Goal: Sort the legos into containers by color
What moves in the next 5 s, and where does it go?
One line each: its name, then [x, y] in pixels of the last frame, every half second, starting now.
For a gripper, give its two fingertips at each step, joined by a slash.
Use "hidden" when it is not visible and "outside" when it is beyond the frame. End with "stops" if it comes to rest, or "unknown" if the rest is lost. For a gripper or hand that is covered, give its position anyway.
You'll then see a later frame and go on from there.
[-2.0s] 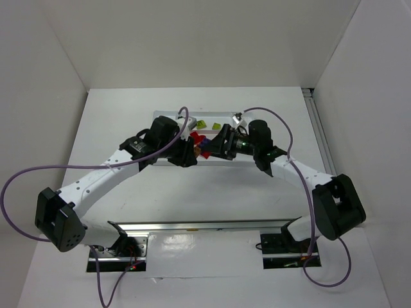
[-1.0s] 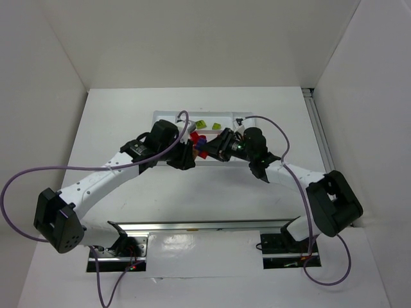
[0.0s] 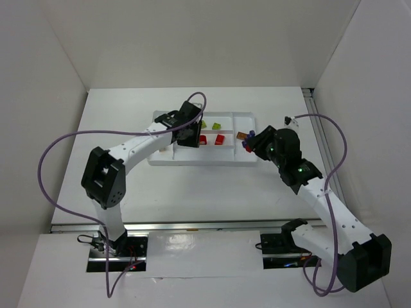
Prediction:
blue lego brick: [249, 139] [260, 147] [268, 153] [276, 158] [247, 159] [233, 160] [229, 160] [227, 161] [223, 162] [223, 159] [224, 158]
long red lego brick: [249, 147] [260, 154] [268, 160] [275, 166] [251, 166] [234, 165] [229, 165] [227, 167] [224, 168] [224, 165] [225, 164]
robot's left gripper: [190, 144]/[197, 145] [200, 148]/[207, 149] [230, 144]/[237, 145] [231, 142]/[247, 146] [211, 135]/[222, 141] [211, 153]/[219, 158] [211, 160]/[213, 166] [220, 161]/[221, 168] [222, 161]/[221, 165] [224, 165]/[222, 169] [224, 165]/[223, 168]
robot's right gripper: [248, 140]/[253, 144] [258, 147]/[264, 151] [272, 153]/[277, 158] [276, 159]/[282, 163] [246, 160]/[251, 161] [234, 162]/[237, 162] [231, 161]/[232, 161] [228, 164]/[228, 163] [226, 162]/[227, 162] [225, 158]/[226, 157] [224, 157]/[227, 155]

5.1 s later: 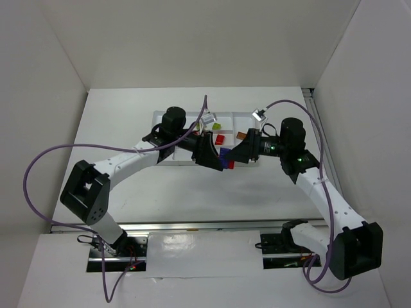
blue lego brick: [224, 158] [223, 158] [223, 160] [225, 163] [227, 162] [220, 175] [218, 169] [217, 158] [214, 152] [214, 151] [218, 151]
long red lego brick: [225, 164] [225, 163] [224, 165] [226, 169] [224, 165] [192, 194] [178, 210] stops
robot's left gripper: [224, 165]/[223, 168] [222, 166]/[223, 168] [222, 168]/[222, 169] [222, 172]/[223, 173] [221, 167]/[223, 168] [216, 171]/[217, 171] [207, 168]/[209, 169] [171, 164]/[185, 166] [155, 186]/[170, 186] [161, 197]/[181, 200] [166, 203]/[186, 207]
robot's right gripper: [224, 156]/[228, 153] [225, 151]/[227, 150] [225, 153]/[226, 153] [226, 158]/[227, 158] [229, 155]/[231, 155] [222, 169]/[224, 170] [222, 170]/[224, 171] [218, 150]/[220, 150] [218, 150]/[220, 151] [216, 146]/[220, 148] [215, 139]/[227, 145]

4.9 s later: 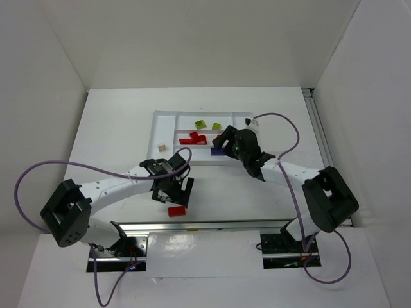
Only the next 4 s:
long red lego brick: [177, 211] [177, 211] [176, 211] [176, 210] [179, 203] [187, 158] hidden [209, 139] [209, 139]
robot's left gripper: [165, 201]/[186, 205] [164, 209]/[185, 211] [164, 213]/[184, 215] [167, 212]/[185, 214] [170, 206]/[186, 208] [187, 140]/[203, 138] [206, 133]/[221, 133] [205, 134]/[224, 134] [183, 109]/[206, 110]
robot's right gripper: [214, 140]/[226, 147] [218, 137]/[231, 144] [219, 137]/[233, 143] [220, 137]/[233, 143] [219, 139]/[233, 144] [245, 136]/[260, 144] [256, 147]/[272, 155] [258, 149]/[273, 158] [268, 143]/[287, 158]

